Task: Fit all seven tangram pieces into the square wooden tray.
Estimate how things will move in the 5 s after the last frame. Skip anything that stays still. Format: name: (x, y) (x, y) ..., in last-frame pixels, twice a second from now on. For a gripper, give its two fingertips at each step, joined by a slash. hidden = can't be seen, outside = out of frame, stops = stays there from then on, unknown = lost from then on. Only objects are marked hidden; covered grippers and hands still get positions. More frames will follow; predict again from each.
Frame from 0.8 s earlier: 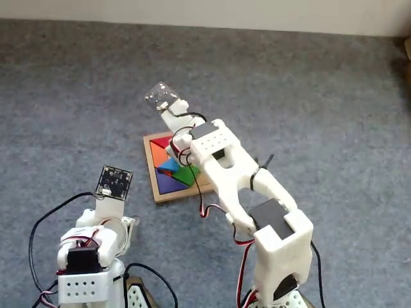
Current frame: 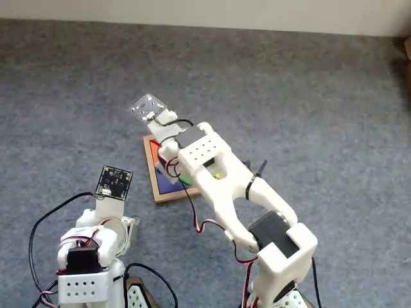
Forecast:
right gripper: (164, 168)/(168, 165) (169, 165)/(173, 162) (175, 162)/(179, 160) (173, 163)/(177, 160) (167, 165)/(171, 162) (169, 160)/(173, 157) (175, 163)/(179, 160) (180, 158)/(183, 155) (215, 168)/(219, 166) (257, 182)/(262, 181) (269, 192)/(274, 192)

